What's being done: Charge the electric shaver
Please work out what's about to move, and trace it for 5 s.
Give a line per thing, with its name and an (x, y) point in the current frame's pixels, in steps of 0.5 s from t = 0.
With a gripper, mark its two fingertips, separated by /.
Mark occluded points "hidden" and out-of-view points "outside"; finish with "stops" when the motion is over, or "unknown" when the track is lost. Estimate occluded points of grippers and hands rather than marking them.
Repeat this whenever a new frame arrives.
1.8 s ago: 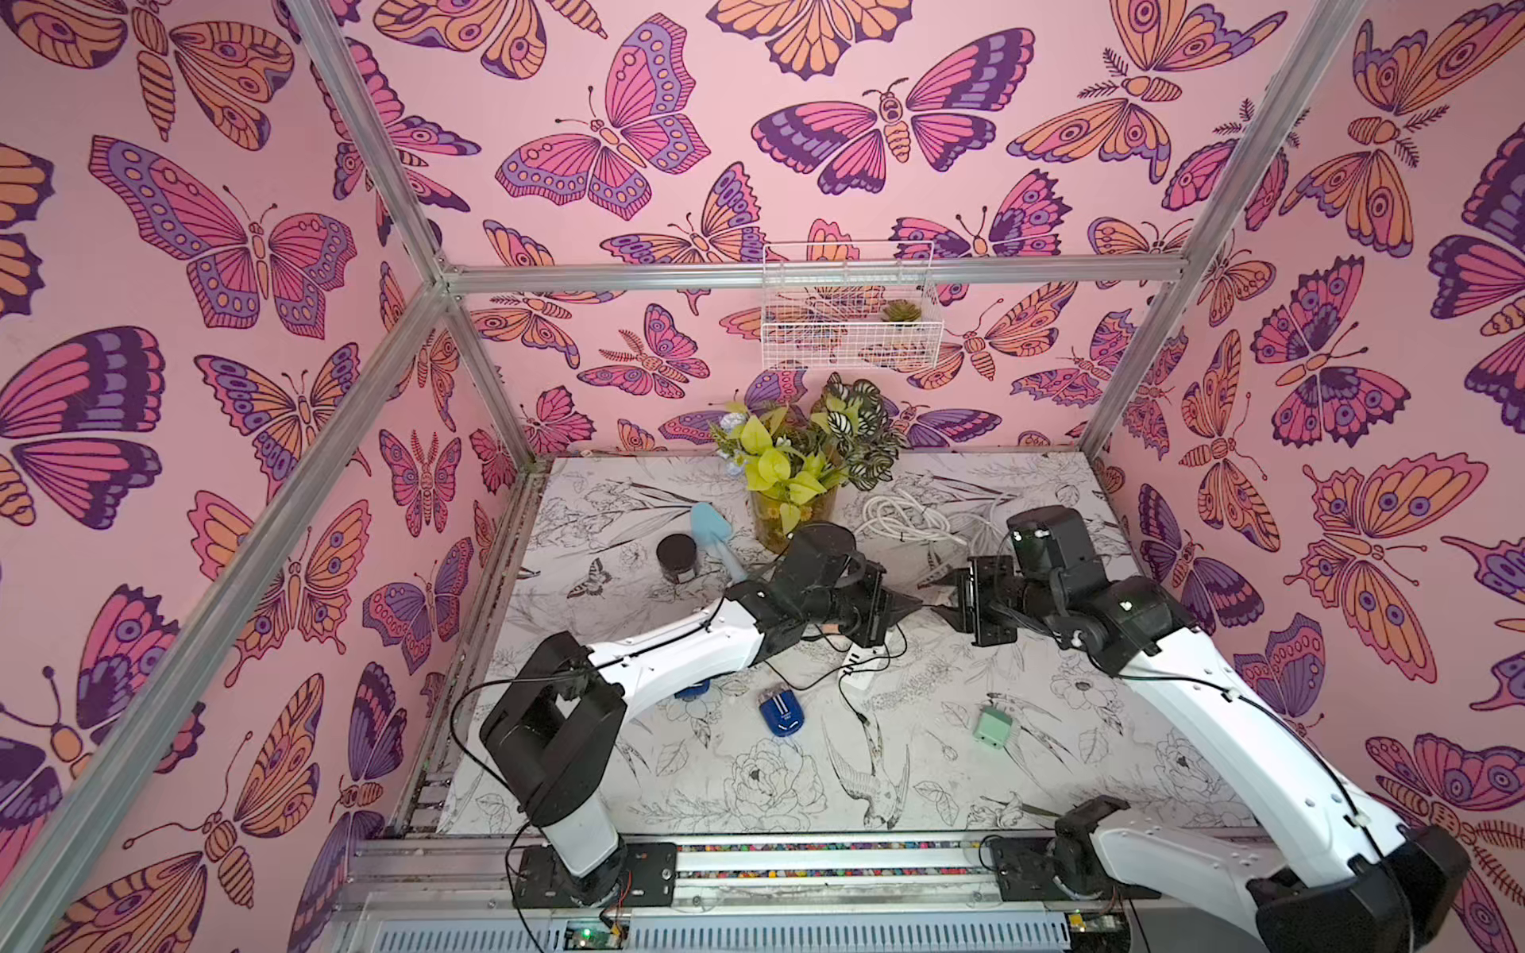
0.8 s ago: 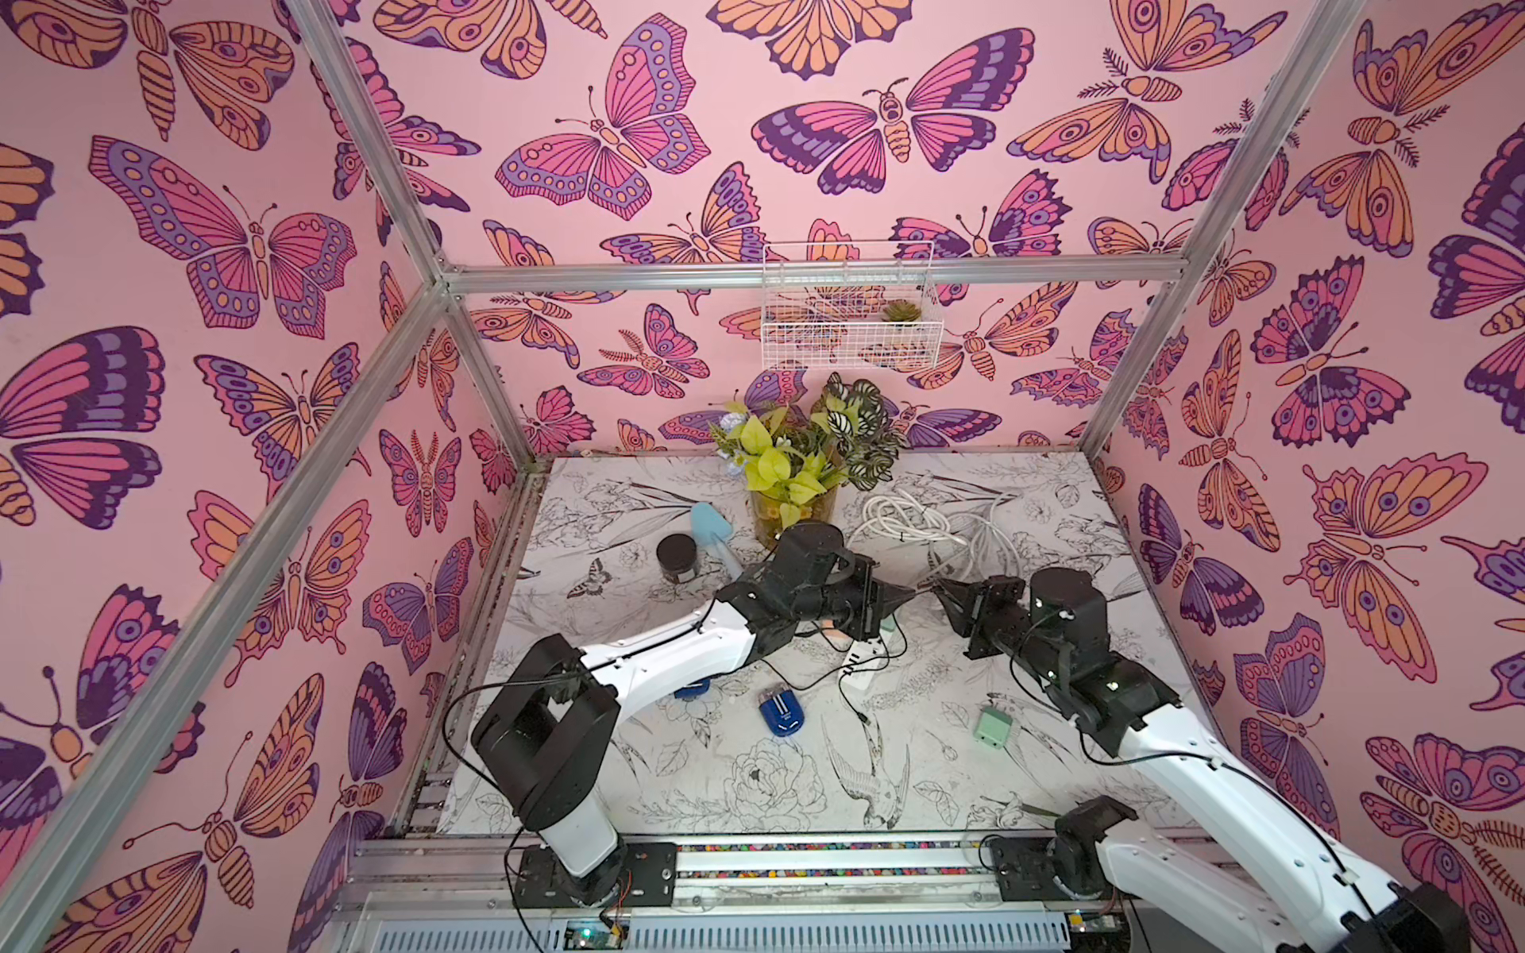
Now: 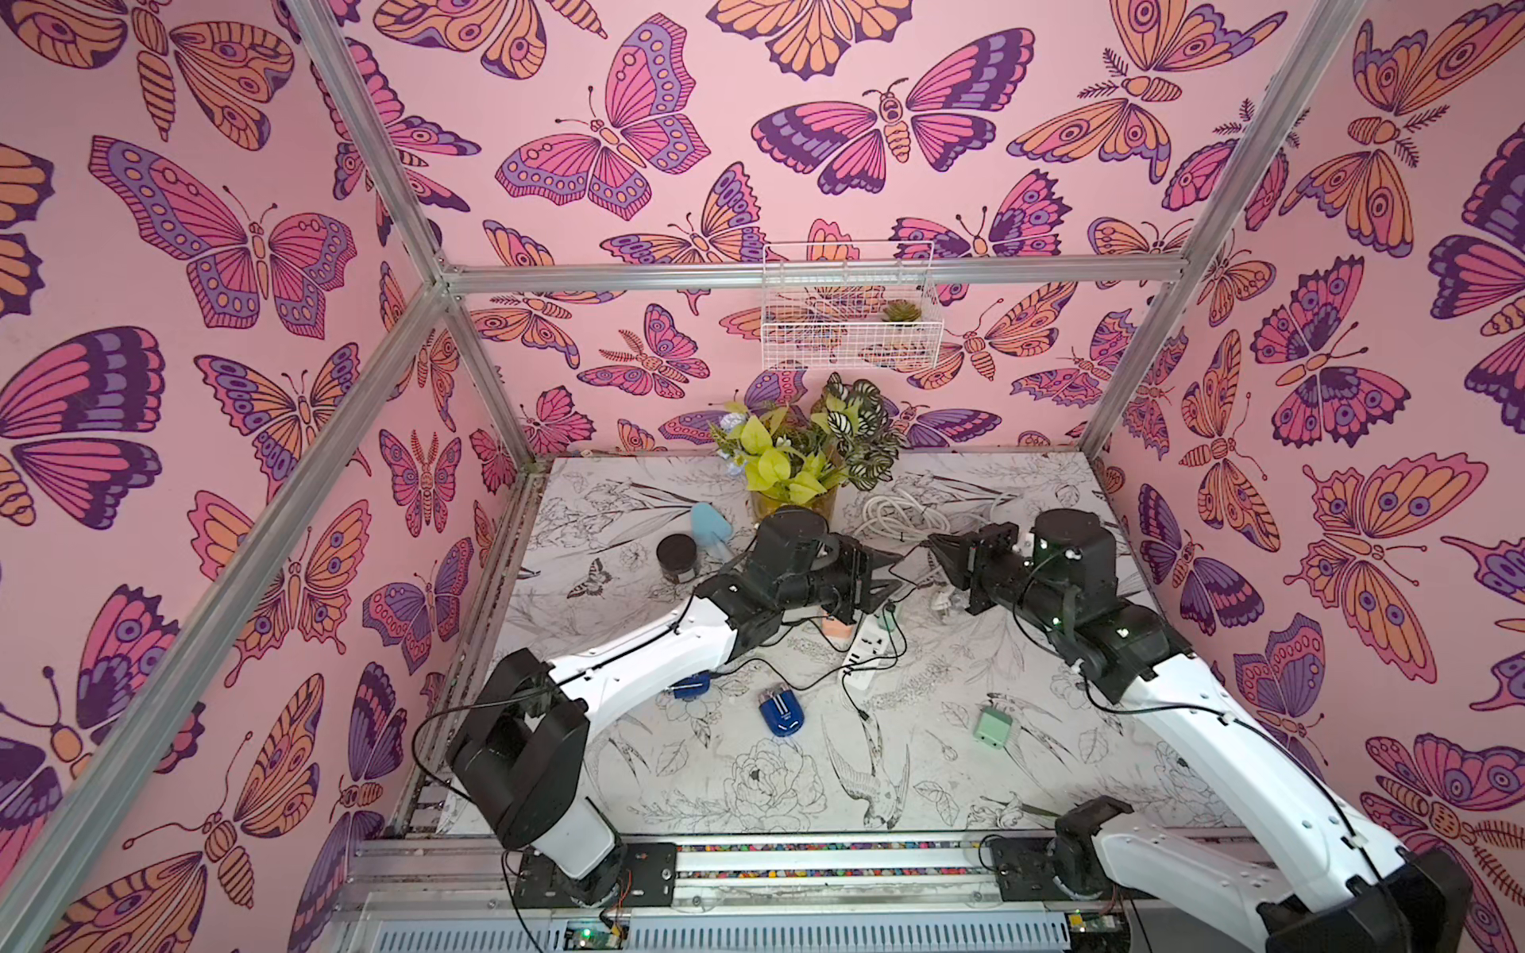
robot's left gripper: (901, 582)/(904, 558) (891, 550)/(893, 518) (884, 532)/(885, 514) (886, 521)/(886, 517) (884, 524)/(885, 520) (884, 525)/(884, 522) (884, 529)/(885, 521) (886, 528)/(887, 523) (883, 529)/(883, 526) (854, 523)/(854, 520) (856, 525)/(856, 522)
robot's right gripper: (931, 537)/(931, 541) (900, 520)/(900, 524) (888, 515)/(888, 519) (889, 514)/(889, 518) (900, 516)/(899, 525) (899, 513)/(898, 522) (898, 521)/(898, 522) (898, 523)/(897, 525) (915, 523)/(915, 551) (996, 675)/(1028, 714) (977, 715)/(1011, 745)

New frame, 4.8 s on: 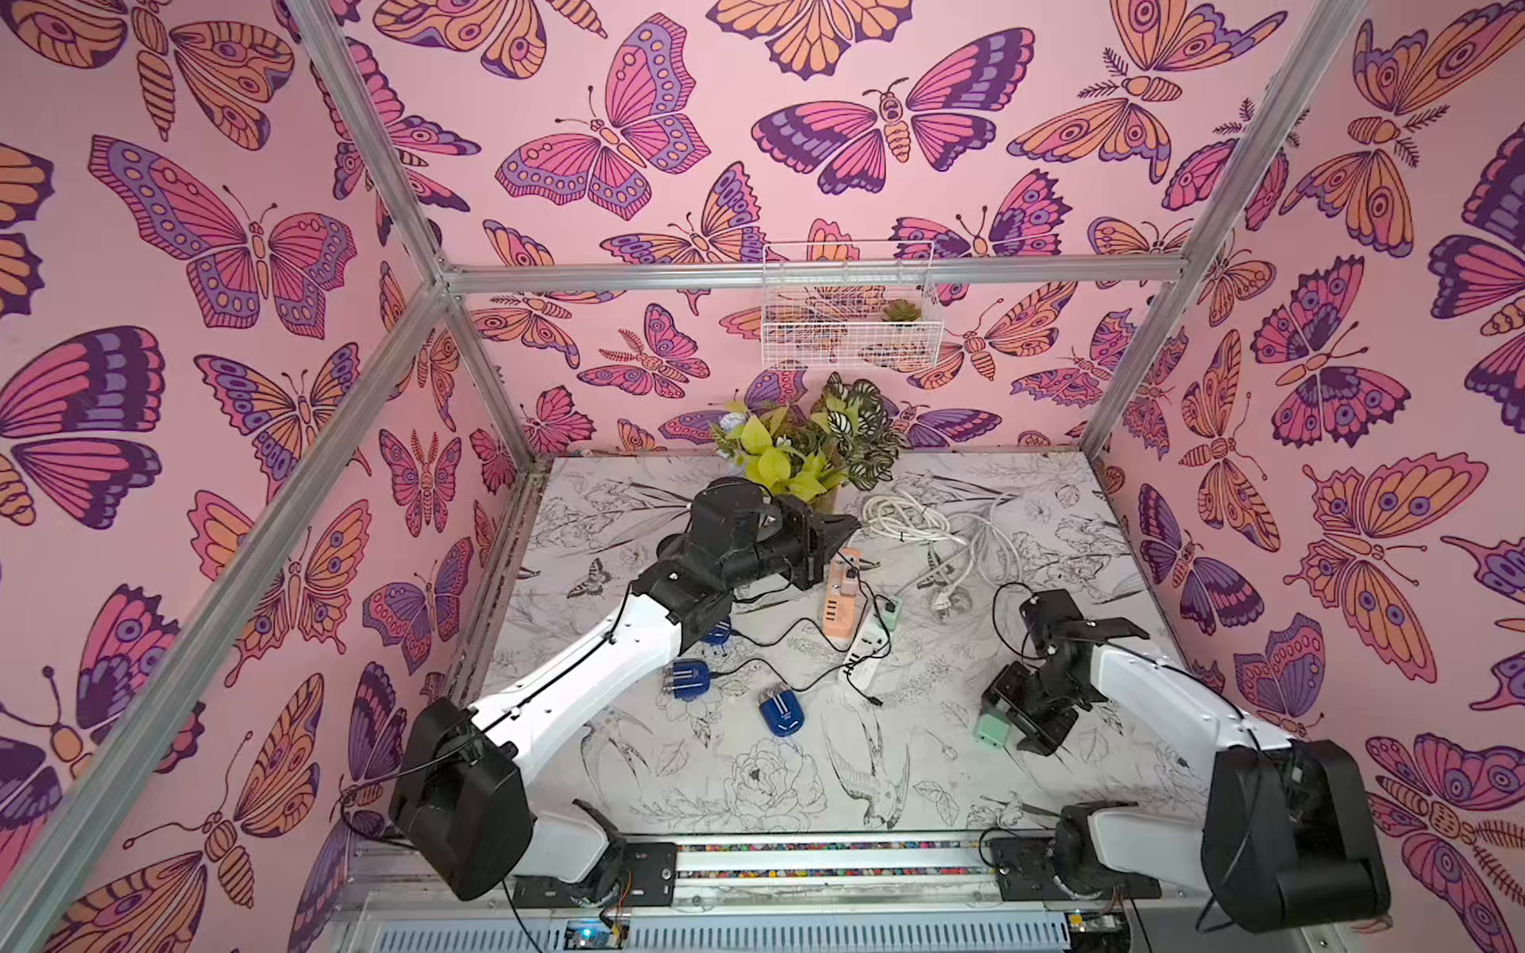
green charger adapter: (994, 727) (994, 728) (994, 729) (996, 684) (998, 658) (994, 632) (934, 582) (846, 548) (817, 539) stops
black charging cable: (870, 624) (870, 624) (870, 624) (867, 605) (872, 579) (860, 553) (771, 574) (712, 600) (729, 615) stops
robot's left gripper: (855, 524)/(855, 521) (856, 526)/(856, 523) (856, 526)/(856, 523) (861, 491)/(861, 488) (838, 464)/(838, 461) (819, 436)/(819, 433) (790, 403)/(790, 400) (752, 539)/(752, 537) (776, 542)/(777, 539) stops
robot's right gripper: (982, 714)/(1016, 746) (981, 718)/(1013, 744) (985, 721)/(1002, 736) (986, 666)/(1004, 689) (989, 640)/(1006, 664) (989, 610)/(1004, 634) (963, 567)/(974, 592) (847, 528)/(849, 553) (822, 522)/(818, 548) stops

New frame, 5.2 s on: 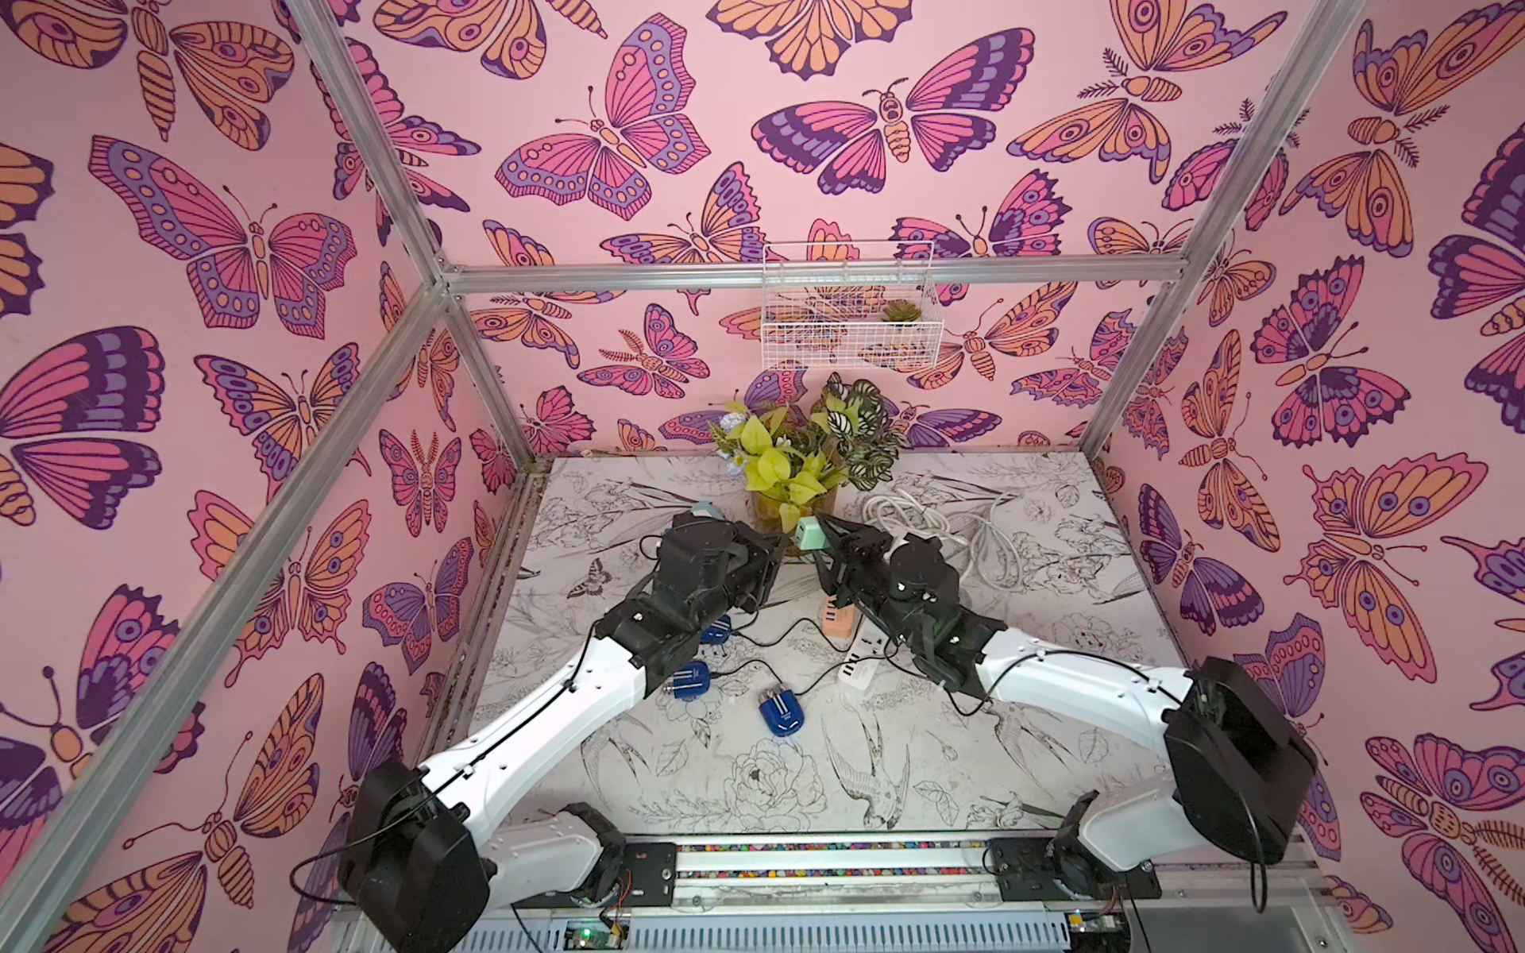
green charger adapter: (810, 534) (810, 531) (813, 526) (815, 522) (825, 525) (836, 529) (853, 560) (853, 562) (851, 557) (849, 562) (855, 592)
black charging cable: (739, 619) (739, 619) (741, 612) (743, 605) (750, 603) (758, 600) (767, 617) (777, 634) (777, 635) stops
robot's left gripper: (785, 539)/(786, 537) (787, 538)/(788, 536) (791, 535)/(791, 532) (794, 528)/(795, 525) (801, 529)/(802, 527) (759, 556)/(777, 531) (785, 557)/(816, 554) (827, 565)/(852, 570) (840, 561)/(853, 563) (845, 566)/(858, 568) (829, 623)/(844, 624)
robot's right gripper: (818, 517)/(812, 540) (818, 515)/(811, 538) (820, 512)/(814, 536) (819, 505)/(813, 529) (822, 507)/(817, 531) (842, 512)/(837, 538) (852, 544)/(850, 572) (851, 547)/(848, 577) (851, 541)/(847, 570) (874, 543)/(872, 581) (945, 573)/(965, 611)

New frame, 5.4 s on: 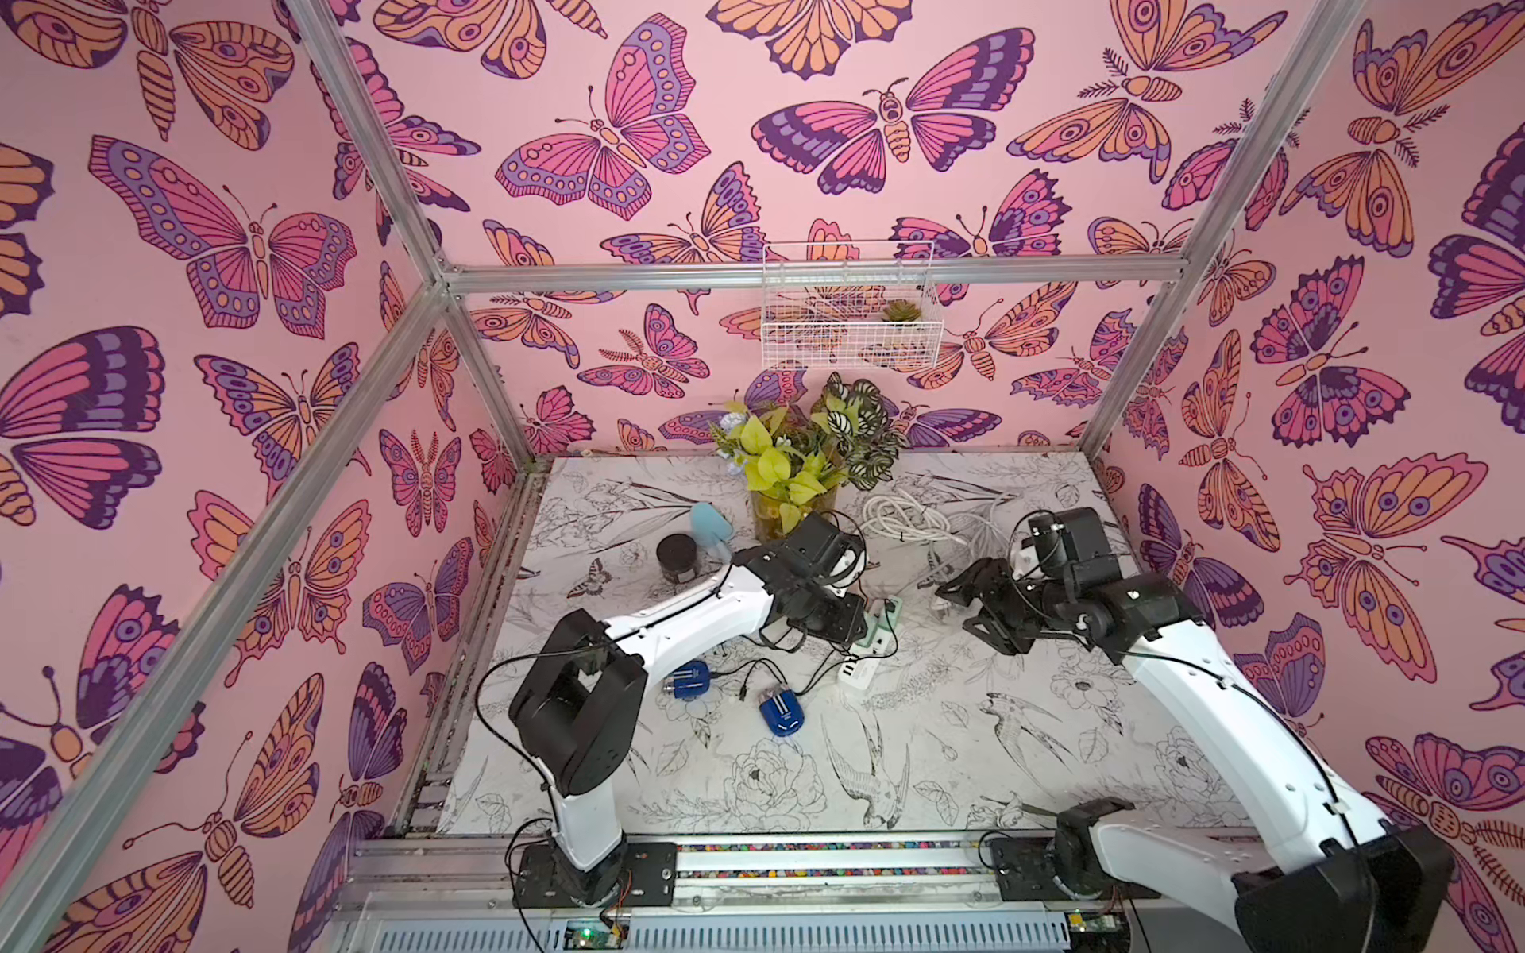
robot's left gripper: (852, 629)/(866, 633) (857, 638)/(871, 644) (867, 636)/(882, 642) (866, 636)/(880, 642) (868, 639)/(883, 646) (870, 640)/(884, 648) (868, 639)/(883, 647) (865, 615)/(892, 626) (772, 609)/(799, 605) (745, 634)/(767, 621) (750, 630)/(770, 617)
robot's right gripper: (938, 591)/(962, 623) (946, 600)/(968, 632) (947, 606)/(968, 637) (947, 605)/(968, 637) (949, 607)/(969, 638) (949, 607)/(970, 638) (949, 608)/(970, 640) (948, 608)/(970, 641) (918, 619)/(942, 636) (849, 653)/(881, 654) (845, 650)/(871, 652)

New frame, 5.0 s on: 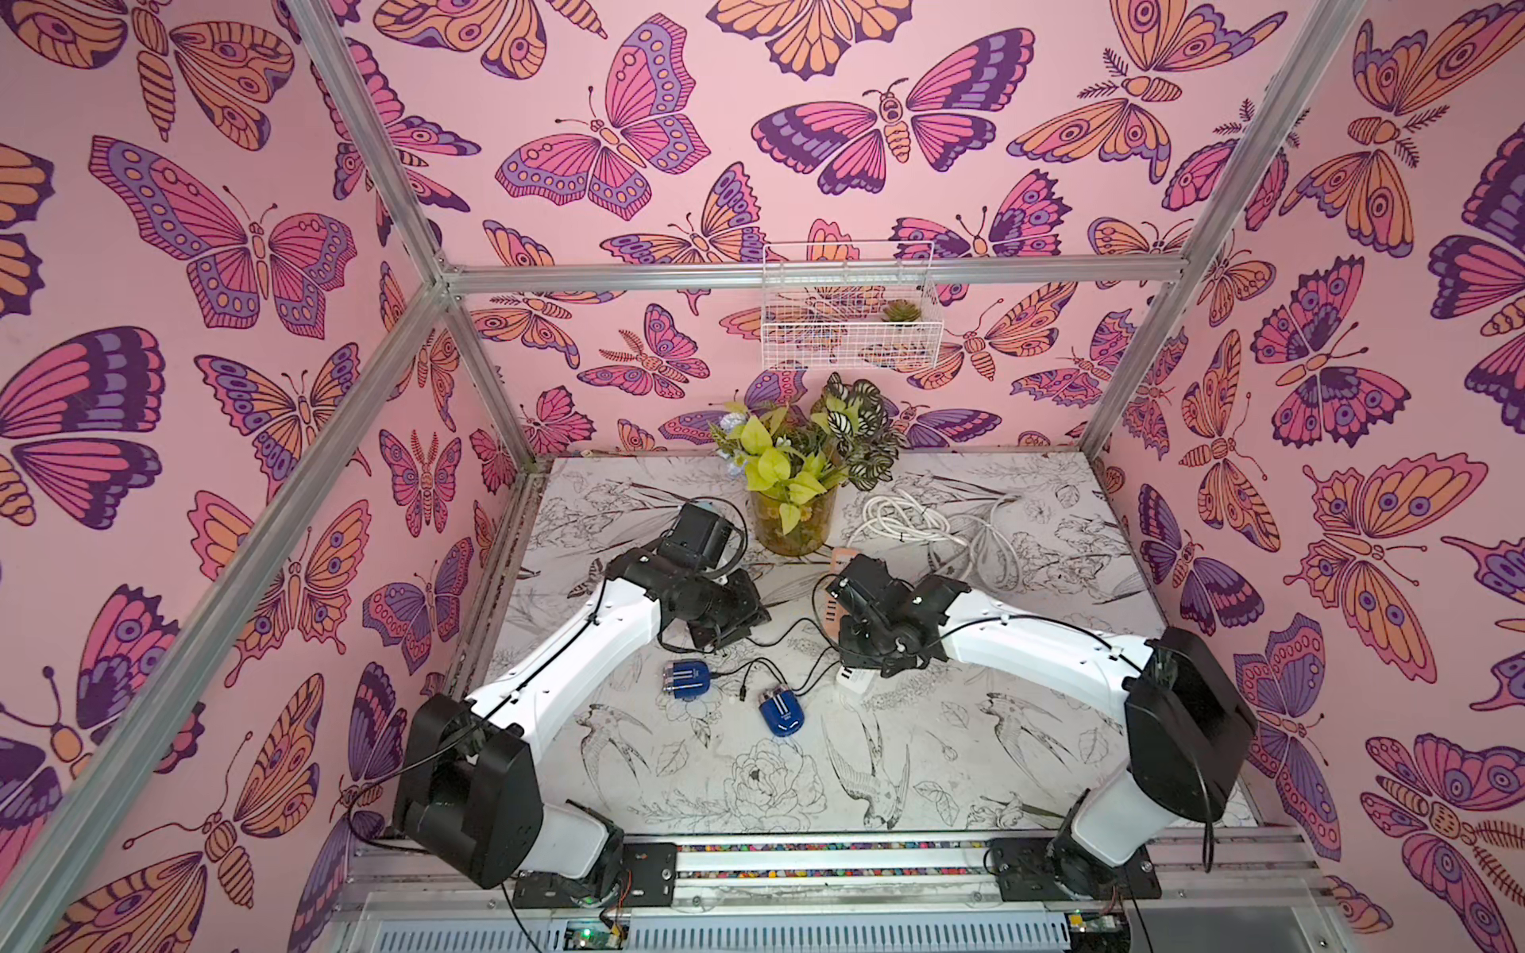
black charging cable: (803, 634) (805, 634) (820, 629) (822, 629) (822, 627) (822, 622) (832, 606) (842, 590) (847, 581) (851, 573) (854, 569)
robot's left gripper: (750, 630)/(770, 617) (769, 624)/(788, 605) (805, 658)/(812, 622) (791, 680)/(794, 645) (785, 667)/(789, 646) (791, 648)/(792, 647) (795, 602)/(795, 600) (804, 586)/(804, 585) (810, 581)/(810, 579) (786, 597)/(794, 551) (790, 603)/(783, 557)
robot's right gripper: (845, 650)/(871, 652) (861, 644)/(863, 644) (872, 623)/(873, 624) (871, 613)/(872, 614) (874, 611)/(875, 612) (876, 609)/(878, 612) (876, 595)/(889, 625) (829, 571)/(836, 600) (819, 581)/(819, 582) (842, 548)/(842, 549) (849, 539)/(849, 540)

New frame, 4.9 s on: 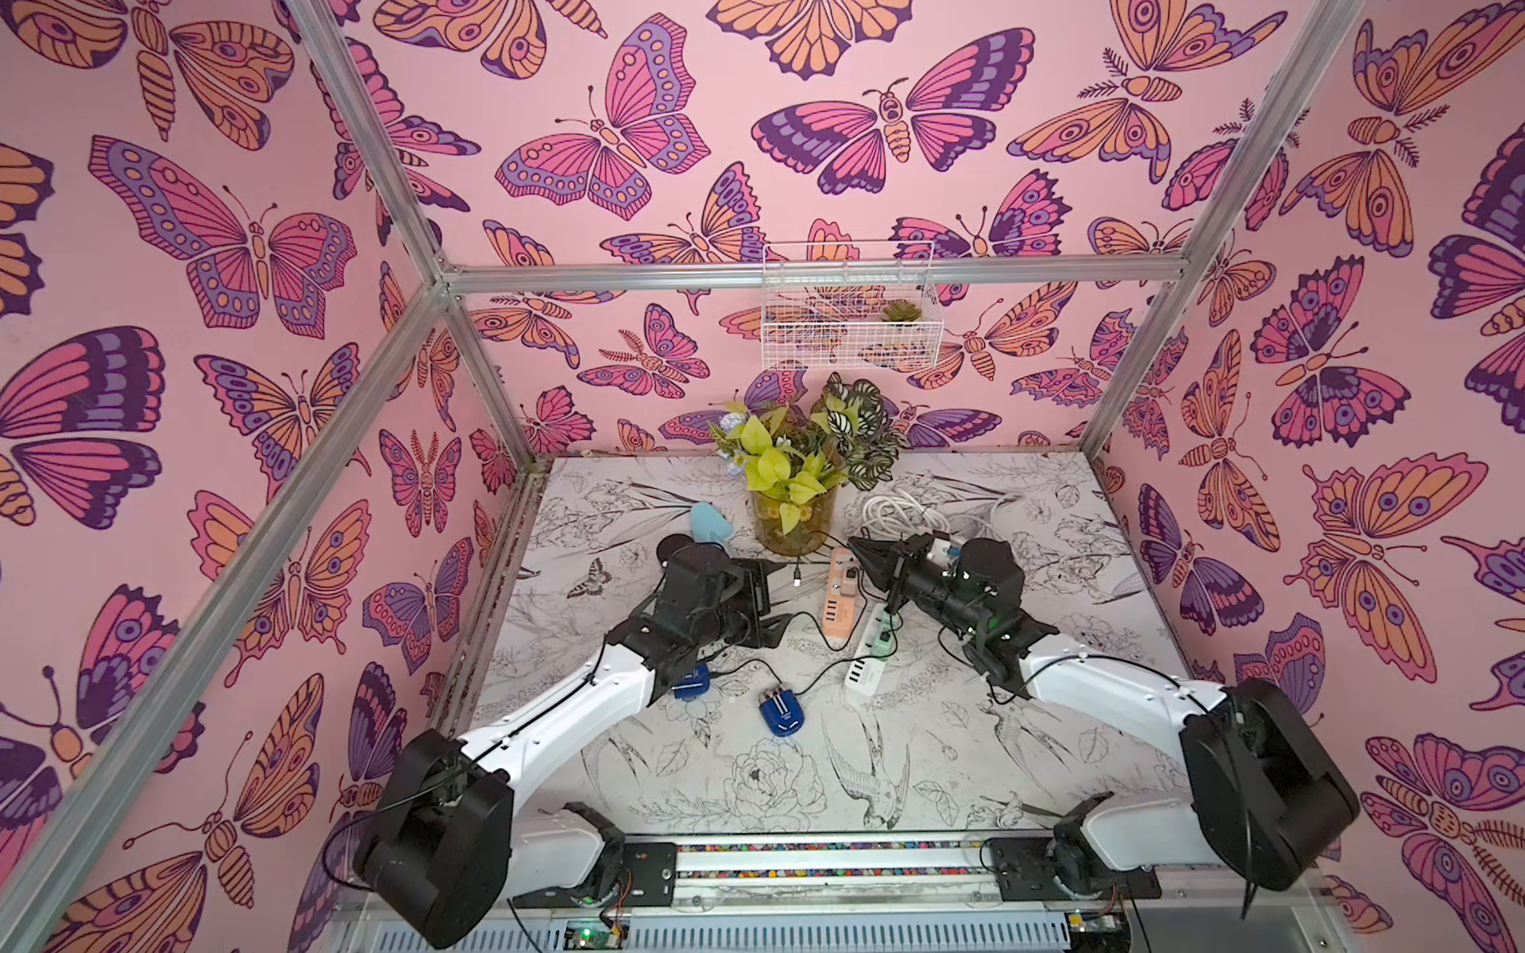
black charging cable: (853, 569) (855, 569) (858, 574) (858, 574) (860, 572) (860, 569) (862, 573) (869, 594) (874, 616) stops
robot's left gripper: (789, 613)/(783, 565) (784, 590)/(785, 555) (812, 574)/(823, 566) (813, 583)/(829, 579) (820, 591)/(833, 588) (828, 580)/(831, 579) (827, 574)/(827, 574) (843, 607)/(844, 606) (848, 637)/(848, 637) (854, 651)/(855, 650) (859, 638)/(859, 637)
robot's right gripper: (849, 540)/(849, 542) (859, 542)/(859, 544) (874, 550)/(873, 552) (878, 549)/(878, 551) (882, 546)/(881, 547) (885, 542)/(885, 544) (888, 548)/(888, 550) (946, 497)/(955, 527) (888, 569)/(902, 586) (872, 578)/(883, 590) (854, 617)/(861, 626)

